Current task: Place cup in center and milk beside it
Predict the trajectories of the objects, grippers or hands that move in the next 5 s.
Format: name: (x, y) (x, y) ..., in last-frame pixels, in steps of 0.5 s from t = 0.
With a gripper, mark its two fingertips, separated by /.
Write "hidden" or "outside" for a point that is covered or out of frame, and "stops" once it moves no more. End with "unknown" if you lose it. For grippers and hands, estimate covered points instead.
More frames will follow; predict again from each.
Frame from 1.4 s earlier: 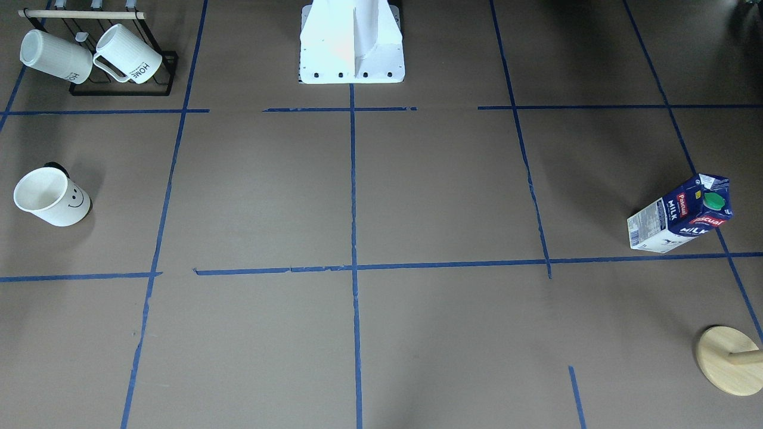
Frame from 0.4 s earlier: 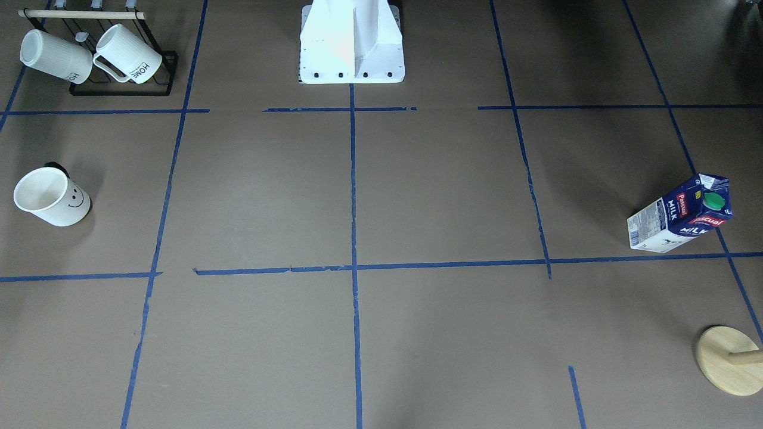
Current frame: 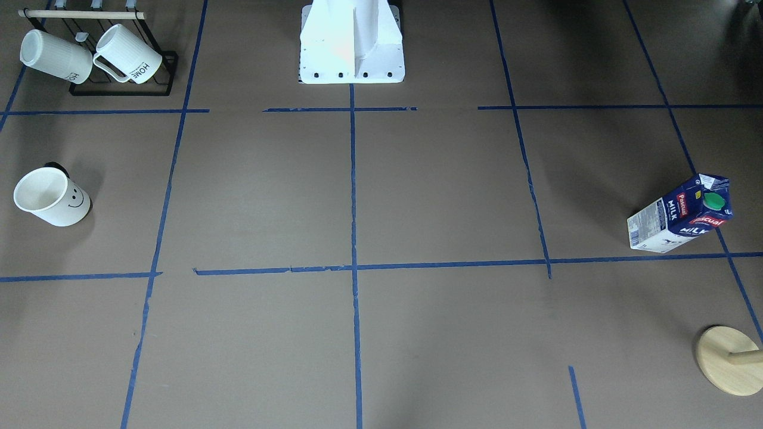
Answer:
white mug with black handle: (52, 197) (52, 197) (52, 197) (55, 197) (70, 199) (86, 201) (212, 212) (345, 221) (355, 222) stops
robot's left gripper: outside outside outside outside outside outside outside outside outside outside outside/(757, 166)
robot's right gripper: outside outside outside (35, 195)/outside (44, 197)/(17, 201) (57, 203)/(54, 204) (223, 212)/(220, 212) (332, 220)/(329, 220) (343, 218)/(340, 218) (338, 220)/(334, 219) (297, 209)/(262, 204)

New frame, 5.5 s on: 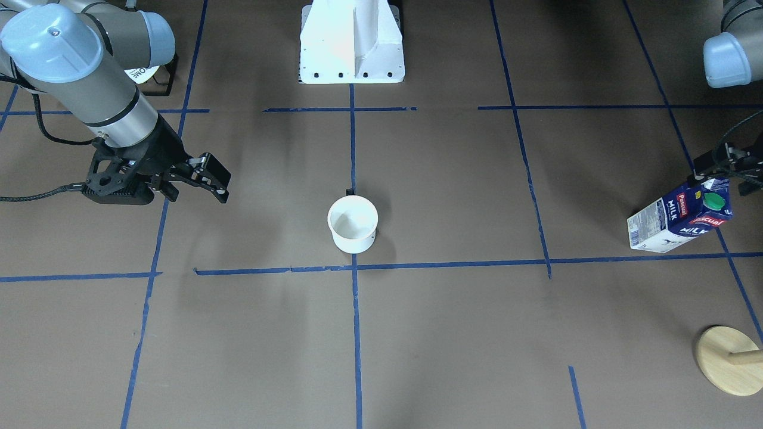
blue and white milk carton: (678, 216) (678, 216) (678, 216) (649, 221) (580, 234) (441, 232) (411, 224) (386, 218) stops
robot's left gripper: (737, 192)/(689, 185) (736, 206)/(687, 199) (722, 206)/(676, 200) (703, 206)/(680, 202) (605, 213)/(584, 213) (450, 214)/(429, 214) (402, 200)/(381, 201) (409, 197)/(369, 199) (427, 181)/(374, 182) (504, 156)/(448, 151) (653, 171)/(596, 162)
robot's right gripper: (225, 199)/(179, 198) (222, 200)/(176, 198) (223, 199)/(177, 198) (196, 207)/(149, 204) (78, 216)/(27, 216) (52, 212)/(3, 212) (51, 212)/(1, 213) (51, 213)/(1, 213) (50, 214)/(0, 214) (35, 214)/outside outside

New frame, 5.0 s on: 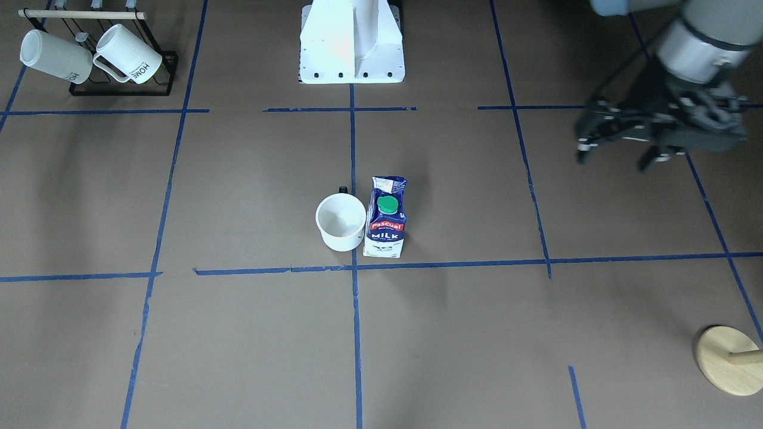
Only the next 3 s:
robot's left gripper: (636, 171)/(579, 162) outside/(729, 164) outside/(753, 168) outside/(754, 169) outside/(755, 176) outside/(757, 178) outside/(761, 175)

